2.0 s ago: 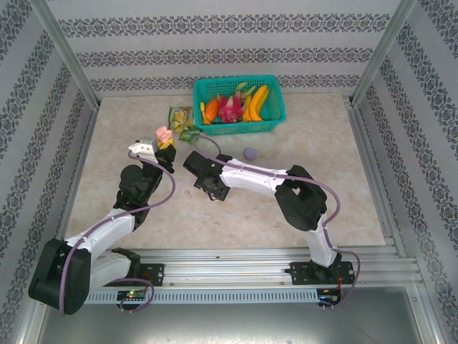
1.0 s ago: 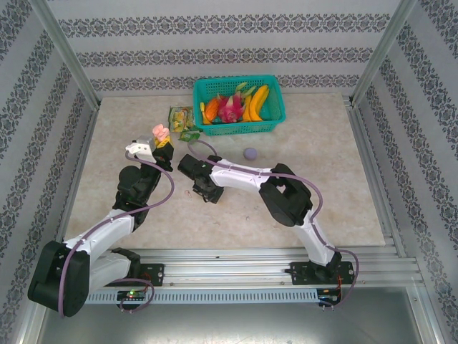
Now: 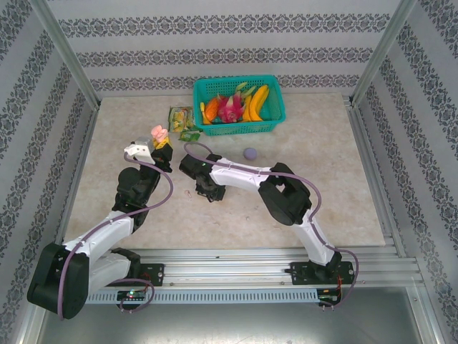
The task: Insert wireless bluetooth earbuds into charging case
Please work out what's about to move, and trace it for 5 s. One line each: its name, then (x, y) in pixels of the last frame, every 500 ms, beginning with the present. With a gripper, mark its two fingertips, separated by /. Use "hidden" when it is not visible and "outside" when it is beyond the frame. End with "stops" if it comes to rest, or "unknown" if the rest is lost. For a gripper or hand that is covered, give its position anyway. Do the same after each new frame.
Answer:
pink charging case: (159, 133) (159, 133) (173, 139) (186, 145) (207, 154) (225, 163) (233, 152) (238, 145) stops
robot's left gripper: (162, 137)/(167, 137) (163, 137)/(167, 138) (171, 141)/(176, 142) (186, 147)/(189, 149) (213, 161)/(215, 164) (226, 166)/(228, 170) (232, 157)/(234, 161) (238, 146)/(241, 150) stops
robot's right gripper: (208, 192)/(214, 194) (212, 191)/(216, 193) (229, 188)/(234, 190) (244, 178)/(249, 179) (249, 167)/(254, 169) (252, 150)/(257, 152) (254, 138)/(259, 139) (248, 134)/(254, 134) stops

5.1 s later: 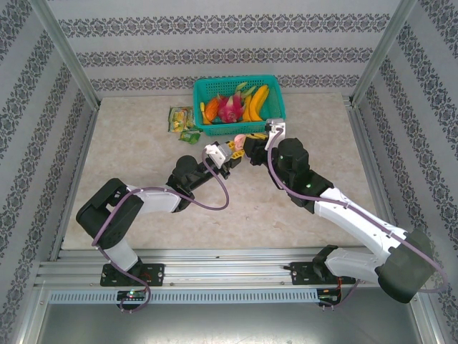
pink charging case: (240, 142) (240, 142) (240, 143) (240, 143) (240, 143) (240, 143) (238, 141) (238, 141) (238, 142) (227, 139) (196, 131)
pink earbud: hidden hidden hidden hidden hidden hidden hidden hidden (241, 144) (231, 140) (200, 131)
robot's left gripper: (241, 144)/(244, 149) (241, 144)/(244, 149) (241, 146)/(244, 150) (241, 146)/(244, 150) (241, 146)/(244, 150) (241, 147)/(244, 151) (240, 145)/(243, 149) (240, 144)/(243, 147) (239, 146)/(242, 150) (231, 145)/(235, 149) (198, 134)/(203, 137)
robot's right gripper: (246, 135)/(251, 134) (246, 136)/(251, 135) (246, 136)/(251, 136) (245, 136)/(250, 136) (243, 140)/(248, 139) (241, 140)/(247, 139) (237, 138)/(247, 137) (237, 136)/(250, 136) (242, 127)/(256, 130) (253, 138)/(266, 143) (228, 166)/(244, 169)

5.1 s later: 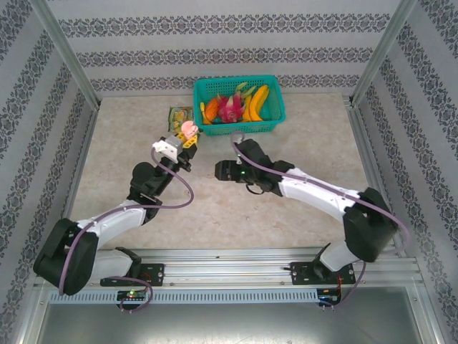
pink charging case: (189, 130) (164, 126) (148, 123) (140, 121) (139, 121) (139, 121) (139, 121) (141, 122) (148, 125) (167, 133) (193, 145)
pink earbud: (192, 129) (167, 124) (152, 121) (144, 119) (143, 119) (142, 119) (143, 119) (144, 120) (151, 123) (170, 133) (196, 145)
robot's left gripper: (191, 132)/(195, 135) (165, 129)/(169, 131) (150, 126)/(154, 126) (144, 125)/(149, 125) (143, 125)/(148, 125) (143, 125)/(148, 125) (143, 125)/(148, 125) (144, 125)/(149, 126) (149, 127)/(154, 127) (167, 134)/(171, 135) (197, 151)/(200, 153)
robot's right gripper: (218, 169)/(235, 169) (190, 186)/(205, 182) (182, 190)/(195, 184) (182, 191)/(193, 186) (182, 192)/(192, 187) (183, 192)/(191, 187) (183, 192)/(190, 188) (186, 193)/(191, 190) (211, 190)/(216, 187) (235, 174)/(240, 172) (238, 151)/(244, 150)

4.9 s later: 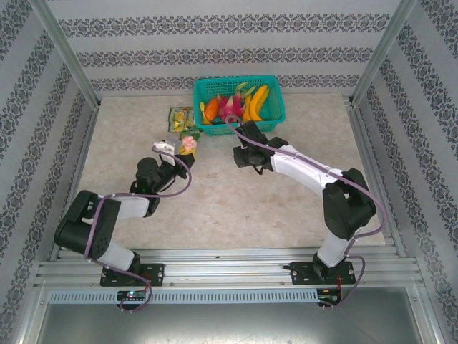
pink charging case: (189, 144) (210, 147) (224, 147) (230, 145) (235, 142) (236, 141) (236, 140) stops
pink earbud: (192, 144) (212, 148) (224, 150) hidden hidden hidden hidden hidden hidden hidden hidden
robot's left gripper: (191, 147)/(195, 149) (211, 154)/(213, 156) (230, 149)/(232, 152) (237, 147)/(239, 151) (238, 145)/(240, 149) (238, 144)/(240, 149) (238, 143)/(240, 147) stops
robot's right gripper: (239, 155)/(244, 154) (239, 134)/(245, 133) (238, 130)/(244, 128) (238, 131)/(244, 129) (239, 131)/(244, 129) (238, 132)/(243, 129) stops

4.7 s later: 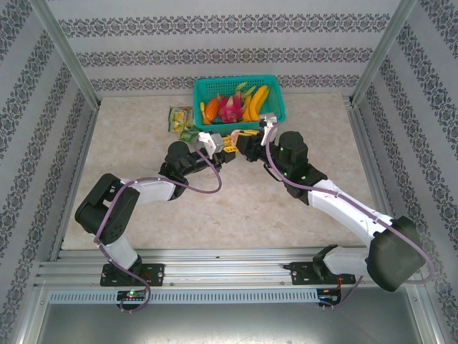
pink charging case: (237, 138) (237, 137) (237, 136) (237, 136) (237, 136) (237, 137) (237, 137) (237, 135) (239, 141) (240, 154) (240, 164)
robot's left gripper: (239, 141)/(241, 145) (239, 140)/(241, 144) (240, 140)/(242, 144) (239, 139)/(242, 143) (240, 139)/(242, 143) (239, 141)/(242, 145) (239, 141)/(241, 144) (239, 139)/(241, 142) (239, 142)/(241, 145) (239, 160)/(241, 163) (241, 169)/(243, 172)
robot's right gripper: (236, 133)/(240, 131) (236, 131)/(240, 130) (235, 130)/(239, 129) (235, 130)/(239, 128) (235, 131)/(239, 129) (234, 133)/(238, 131) (230, 133)/(239, 130) (228, 128)/(239, 125) (245, 128)/(257, 126) (245, 153)/(254, 151) (238, 163)/(247, 160)

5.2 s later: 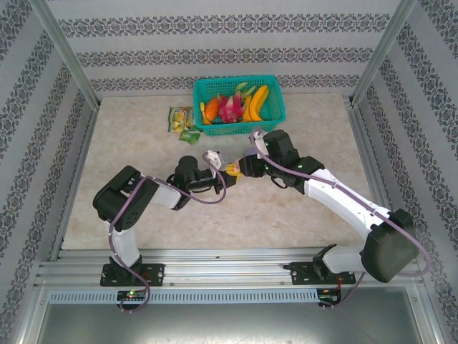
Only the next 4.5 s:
pink charging case: (240, 166) (233, 183) (230, 184) (227, 186) (227, 185) (227, 185) (227, 185) (221, 172) (214, 159) (208, 146)
pink earbud: hidden (233, 185) (231, 186) (228, 187) (228, 187) (228, 187) (228, 186) (223, 173) (217, 160) (211, 146)
pink earbud: hidden (235, 181) (233, 182) (230, 183) (234, 187) (237, 191) (240, 194) hidden hidden hidden
robot's left gripper: (241, 170)/(242, 174) (233, 186)/(235, 189) (229, 189)/(231, 192) (225, 188)/(228, 191) (223, 187)/(226, 190) (225, 186)/(227, 190) (226, 186)/(228, 189) (224, 180)/(226, 183) (213, 159)/(217, 162) (208, 150)/(212, 152)
robot's right gripper: (241, 162)/(251, 159) (244, 174)/(253, 175) (242, 183)/(251, 184) (241, 184)/(249, 186) (231, 180)/(242, 182) (227, 177)/(237, 179) (237, 180)/(247, 182) (239, 180)/(248, 182) (229, 202)/(241, 206) (229, 204)/(241, 209)

